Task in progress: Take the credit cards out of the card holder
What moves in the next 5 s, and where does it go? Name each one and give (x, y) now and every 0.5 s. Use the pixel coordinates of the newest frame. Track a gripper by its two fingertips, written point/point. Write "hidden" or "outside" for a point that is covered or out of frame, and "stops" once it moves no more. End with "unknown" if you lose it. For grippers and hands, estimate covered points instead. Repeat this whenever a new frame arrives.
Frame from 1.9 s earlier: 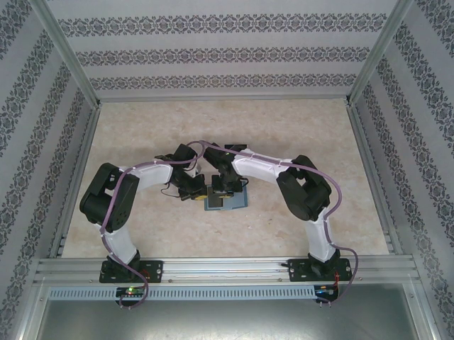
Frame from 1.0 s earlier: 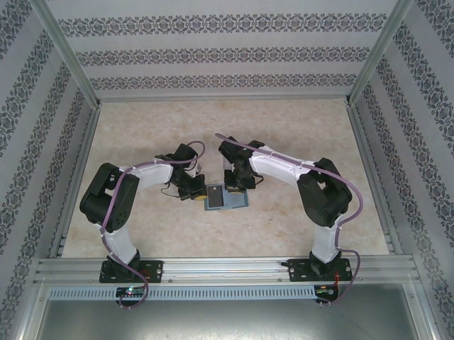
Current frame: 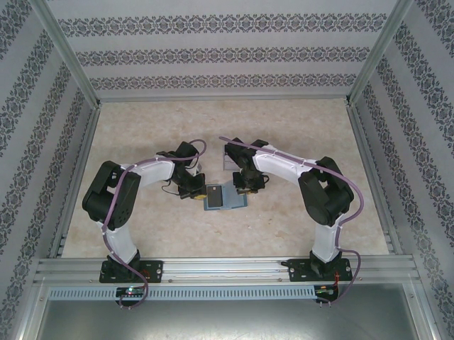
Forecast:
robot's left gripper: (205, 196)/(205, 196) (205, 193)/(205, 193) (208, 192)/(208, 192) (208, 192)/(208, 192) (217, 194)/(217, 194) (216, 196)/(216, 196) (215, 196)/(215, 196) (215, 197)/(215, 197) (216, 194)/(216, 194) (218, 191)/(218, 191) (216, 195)/(216, 195)
robot's right gripper: (244, 193)/(248, 193) (240, 187)/(245, 187) (218, 188)/(221, 189) (231, 194)/(234, 194) (236, 195)/(239, 196) (227, 190)/(230, 191) (231, 192)/(234, 193) (235, 194)/(237, 194) (232, 191)/(235, 191) (223, 186)/(226, 187) (220, 190)/(225, 192)

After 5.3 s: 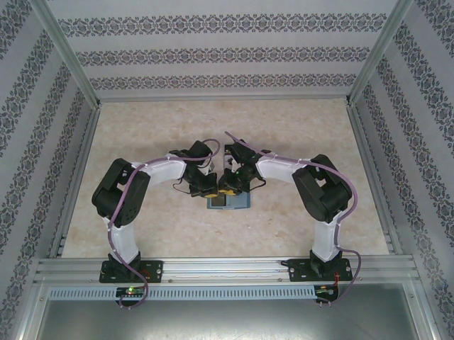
robot's right gripper: (220, 191)/(225, 193) (224, 192)/(230, 193) (225, 192)/(229, 193) (225, 194)/(229, 195) (225, 194)/(230, 195) (228, 193)/(231, 194) (230, 188)/(233, 189) (225, 187)/(229, 188) (227, 188)/(231, 189) stops

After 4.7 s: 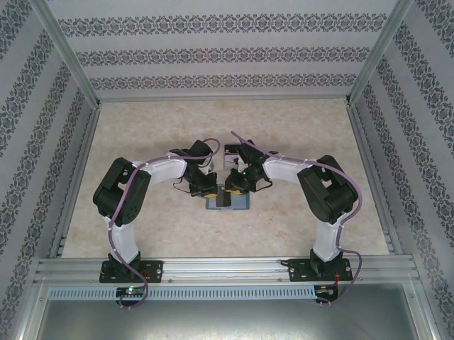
black credit card: (223, 196) (223, 195) (225, 195) (227, 189) (230, 181) (236, 164) (242, 148) (241, 146) (238, 147) stops
robot's left gripper: (215, 195)/(215, 195) (215, 195)/(215, 195) (215, 195)/(215, 195) (213, 196)/(213, 196) (211, 196)/(212, 196) (210, 193)/(212, 193) (205, 193)/(207, 192) (202, 193)/(204, 192) stops
robot's right gripper: (227, 190)/(231, 192) (226, 190)/(229, 191) (229, 189)/(229, 190) (233, 188)/(233, 188) (234, 173)/(234, 174) (243, 162)/(244, 161) (241, 144)/(241, 144) (236, 140)/(237, 140) (233, 144)/(233, 144) (232, 148)/(232, 145) (233, 146)/(233, 140)

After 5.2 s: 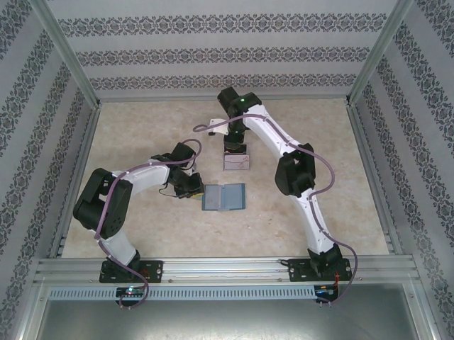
robot's right gripper: (232, 145)/(233, 139) (226, 142)/(230, 140) (221, 166)/(224, 167) (210, 183)/(211, 184) (205, 193)/(207, 194) (207, 196)/(209, 197) (210, 196)/(214, 197) (216, 196)/(226, 197) (217, 197)/(228, 197) (222, 197)/(226, 197) (227, 193)/(227, 193)

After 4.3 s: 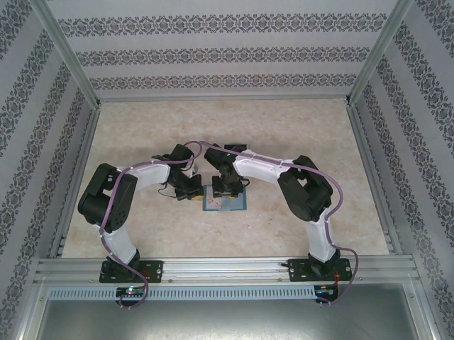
robot's right gripper: (220, 197)/(228, 197) (225, 195)/(225, 195) (234, 193)/(237, 193) (243, 196)/(249, 196) (229, 187)/(235, 187) (217, 190)/(220, 190) (227, 196)/(230, 196) (229, 196)/(231, 197) (222, 191)/(226, 193) (219, 193)/(223, 194) (220, 194)/(223, 195)

